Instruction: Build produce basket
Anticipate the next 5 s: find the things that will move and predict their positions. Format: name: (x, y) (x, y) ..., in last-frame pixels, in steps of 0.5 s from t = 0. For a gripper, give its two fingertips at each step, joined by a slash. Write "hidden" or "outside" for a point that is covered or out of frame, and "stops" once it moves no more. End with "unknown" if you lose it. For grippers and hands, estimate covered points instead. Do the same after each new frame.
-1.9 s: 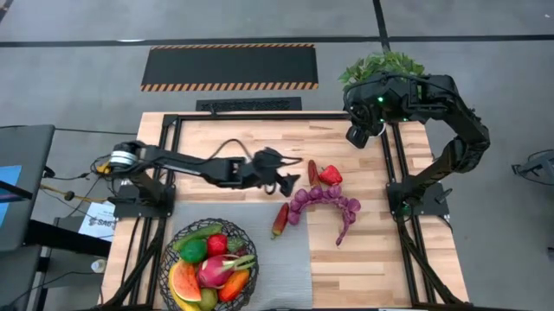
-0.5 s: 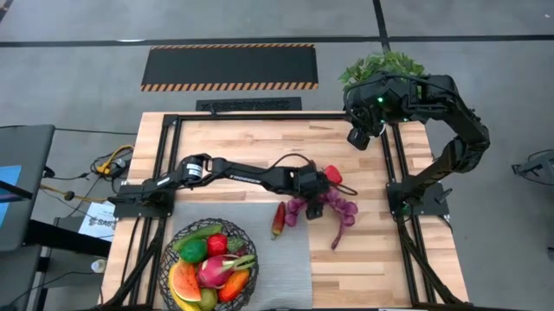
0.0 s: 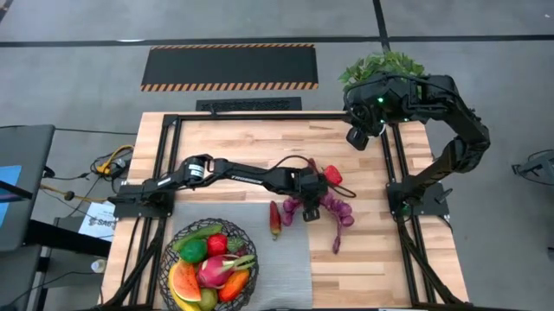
purple onion braid: (321, 206) (324, 194) (294, 204) (234, 262) (214, 263) (217, 255) (220, 246) (224, 245) stops
robot's left gripper: (317, 195)/(318, 202) (321, 181)/(323, 188) (295, 190)/(296, 200) (244, 239)/(242, 250) (226, 246)/(223, 256) (226, 243)/(223, 252) (226, 232)/(221, 249) (242, 211)/(238, 232) (303, 156)/(305, 177) (337, 155)/(339, 173) (345, 166)/(344, 184)
robot's right gripper: (343, 121)/(346, 115) (352, 126)/(355, 121) (365, 122)/(367, 117) (361, 123)/(363, 118) (361, 123)/(363, 118) (360, 123)/(363, 118) (356, 124)/(359, 119) (352, 125)/(354, 120) stops

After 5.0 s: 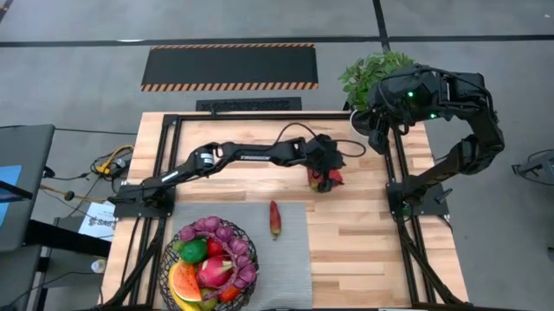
red bell pepper: (330, 176) (323, 181) (323, 184) (314, 192) (280, 208) hidden (229, 244) (209, 244) (206, 245) (208, 247) (211, 248)
robot's left gripper: (345, 166)/(344, 184) (331, 174)/(330, 191) (323, 186)/(323, 198) (325, 178)/(326, 192) (281, 204)/(279, 220) (251, 218)/(252, 239) (232, 236)/(238, 257) (204, 234)/(214, 251) (209, 242)/(217, 257) stops

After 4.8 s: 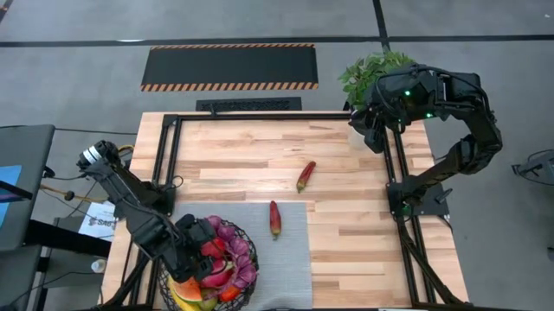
red chili pepper: (274, 219) (274, 219) (274, 219) (274, 219) (274, 219) (279, 221) (281, 220) (290, 221) (273, 236) hidden hidden
robot's left gripper: (209, 240)/(217, 258) (219, 232)/(227, 250) (250, 172)/(264, 187) (276, 205)/(291, 216) (269, 211)/(287, 217) (269, 219)/(287, 224) (275, 219)/(284, 222) (287, 220)/(292, 223) (272, 231)/(277, 236) (238, 285)/(243, 291) (219, 302)/(221, 309)

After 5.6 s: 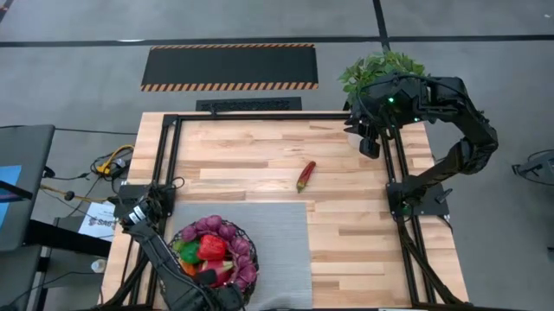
red chili pepper: (306, 176) (306, 176) (306, 176) (306, 176) (306, 176) (306, 177) (311, 178) (311, 181) (286, 196) (249, 227) (217, 255)
robot's left gripper: (217, 305)/outside (240, 264)/(247, 281) (290, 158)/(302, 169) (301, 155)/(311, 164) (304, 167)/(314, 175) (300, 173)/(310, 180) (307, 182)/(310, 185) (316, 178)/(320, 181) (282, 197)/(285, 202) (248, 237)/(253, 241) (215, 255)/(220, 260)

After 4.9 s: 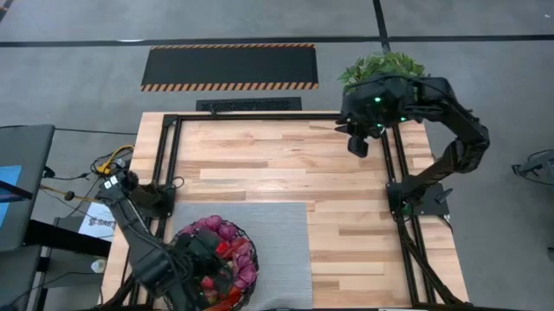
red chili pepper: (220, 252) (206, 267) (194, 280) (189, 276) (181, 266) stops
robot's left gripper: (224, 253)/(229, 257) (199, 269)/(204, 275) (189, 281)/(193, 287) (186, 271)/(193, 284) (195, 254)/(205, 266) (208, 212)/(216, 224) (198, 176)/(203, 190) (188, 157)/(191, 172) (180, 223)/(157, 239) (197, 165)/(188, 177) (204, 167)/(200, 177)
robot's right gripper: (336, 130)/(337, 123) (334, 131)/(335, 125) (335, 132)/(336, 126) (335, 132)/(336, 126) (333, 131)/(334, 125) (337, 131)/(338, 124) (355, 120)/(355, 112) (360, 131)/(359, 125) (354, 145)/(352, 140) (356, 142)/(354, 137) (344, 151)/(343, 147)

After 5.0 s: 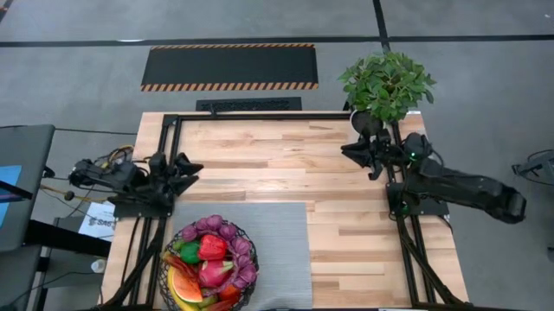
robot's left gripper: (204, 167)/(200, 177) (213, 173)/(211, 182) (214, 171)/(213, 181) stops
robot's right gripper: (344, 151)/(343, 147) (345, 159)/(343, 155) (343, 168)/(342, 163) (340, 171)/(339, 167) (338, 174)/(337, 170) (338, 178)/(337, 174) (338, 183)/(338, 180) stops

